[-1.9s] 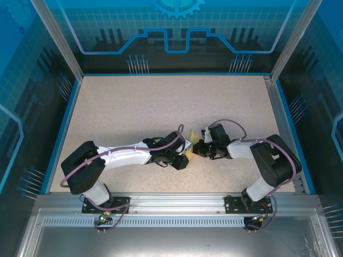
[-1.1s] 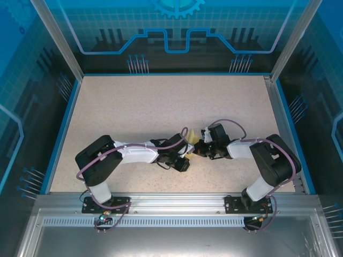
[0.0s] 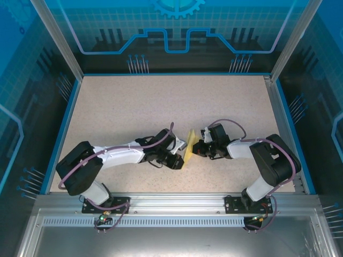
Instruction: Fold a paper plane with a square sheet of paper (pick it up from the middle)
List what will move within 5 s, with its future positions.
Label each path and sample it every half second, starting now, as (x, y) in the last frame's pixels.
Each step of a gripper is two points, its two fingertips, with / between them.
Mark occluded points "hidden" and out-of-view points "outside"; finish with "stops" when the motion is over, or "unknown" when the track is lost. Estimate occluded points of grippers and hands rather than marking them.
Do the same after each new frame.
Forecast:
robot's right gripper: (193, 151)/(193, 151) (192, 151)/(192, 151) (192, 151)/(192, 151) (195, 151)/(197, 152) (193, 150)/(193, 150) (186, 152)/(186, 152) (186, 153)/(186, 153) (189, 152)/(189, 152) (197, 146)/(197, 146) (197, 142)/(197, 142) (187, 151)/(187, 151)

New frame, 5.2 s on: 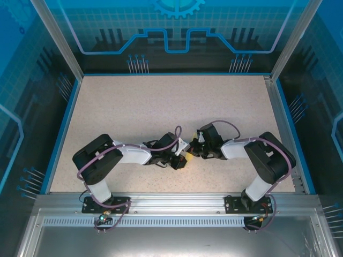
yellow folded paper: (192, 149) (193, 150) (194, 149) (196, 143) stops
robot's left gripper: (185, 164)/(185, 165) (185, 164)/(185, 165) (183, 165)/(183, 165) (180, 168)/(180, 169) (185, 163)/(185, 163) (192, 149)/(192, 149) (191, 151)/(191, 151) (190, 152)/(190, 152) (190, 152)/(190, 152) (190, 155)/(190, 155) (192, 149)/(196, 152)
robot's right gripper: (187, 150)/(187, 150) (190, 147)/(190, 147) (192, 143)/(192, 143) (195, 136)/(195, 136) (197, 133)/(197, 133) (195, 135)/(195, 135) (195, 135)/(195, 135) (197, 133)/(197, 133) (199, 130)/(199, 130) (207, 123)/(207, 123) (208, 140)/(211, 142)

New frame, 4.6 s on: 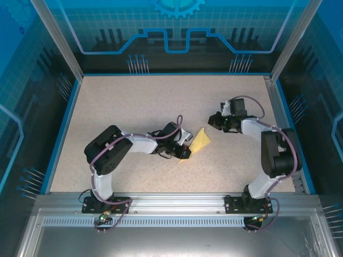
robot's left gripper: (190, 156)/(190, 156) (190, 148)/(196, 151) (188, 149)/(194, 154) (185, 147)/(189, 151) (187, 151)/(187, 151) (186, 147)/(186, 147) stops
robot's right gripper: (208, 123)/(208, 123) (207, 143)/(211, 145) (206, 146)/(211, 149) (206, 146)/(211, 149) (205, 145)/(210, 149) (195, 146)/(201, 151) (191, 145)/(198, 151) (189, 144)/(195, 151) (189, 145)/(192, 150) (190, 148)/(192, 150) (191, 148)/(191, 148)

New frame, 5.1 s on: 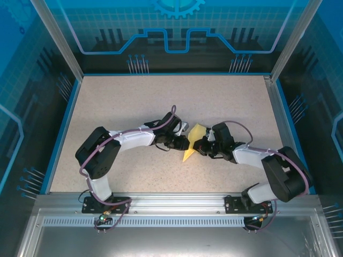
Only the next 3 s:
yellow folded paper: (195, 141) (193, 148) (191, 151) (189, 153) stops
robot's left gripper: (185, 147)/(188, 147) (175, 150)/(181, 151) (171, 152)/(178, 153) (170, 155)/(176, 155) (170, 155)/(176, 156) (170, 154)/(177, 155) (159, 134)/(173, 139)
robot's right gripper: (192, 147)/(192, 147) (196, 153)/(196, 153) (191, 157)/(194, 156) (190, 159)/(193, 158) (190, 158)/(191, 158) (189, 158)/(192, 157) (189, 140)/(201, 136)

